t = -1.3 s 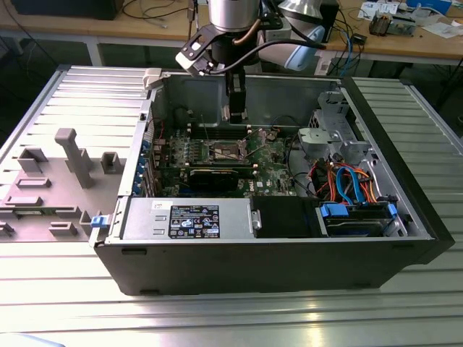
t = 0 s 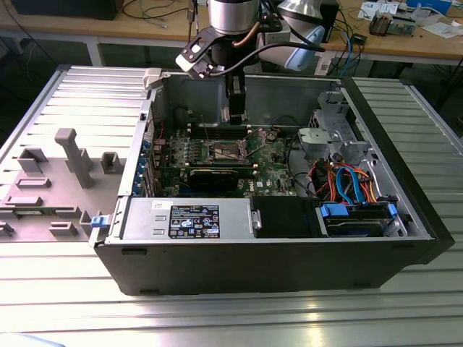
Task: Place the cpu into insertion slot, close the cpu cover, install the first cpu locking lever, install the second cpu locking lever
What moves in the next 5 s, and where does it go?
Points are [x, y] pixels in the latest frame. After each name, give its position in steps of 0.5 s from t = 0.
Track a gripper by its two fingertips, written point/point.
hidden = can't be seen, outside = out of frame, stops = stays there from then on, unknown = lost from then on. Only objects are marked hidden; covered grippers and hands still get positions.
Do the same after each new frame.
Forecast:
square silver CPU chip: [235, 114] [234, 116] [233, 117] [232, 119] [231, 121] [230, 123] [229, 126] [229, 129] [229, 132] [228, 134] [227, 138]
gripper: [235, 124]/[233, 110] [234, 125]/[233, 110] [234, 126]/[232, 112] [232, 129]/[230, 115] [231, 132]/[230, 118] [230, 133]/[229, 120] [230, 135]/[229, 122] [230, 138]/[228, 124] [229, 141]/[228, 127] [229, 143]/[228, 130] [229, 146]/[227, 132]

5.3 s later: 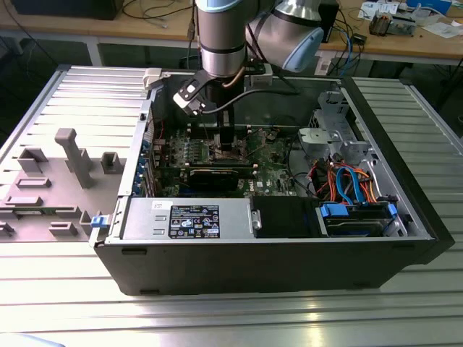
gripper: [228, 147]/[227, 134] [226, 154]/[225, 140] [226, 154]/[225, 141] [226, 157]/[225, 144] stops

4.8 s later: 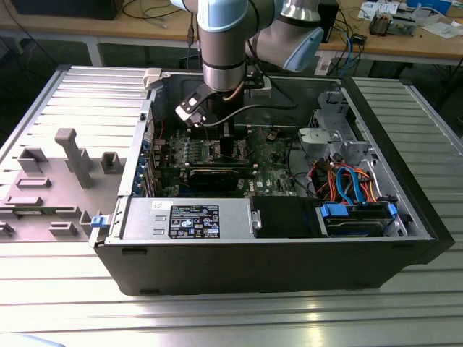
gripper: [227, 160]/[225, 143] [226, 160]/[225, 143] [226, 159]/[225, 142] [226, 159]/[225, 142] [226, 159]/[225, 142] [227, 159]/[225, 140] [227, 155]/[226, 137] [227, 150]/[226, 138] [227, 147]/[226, 142] stops

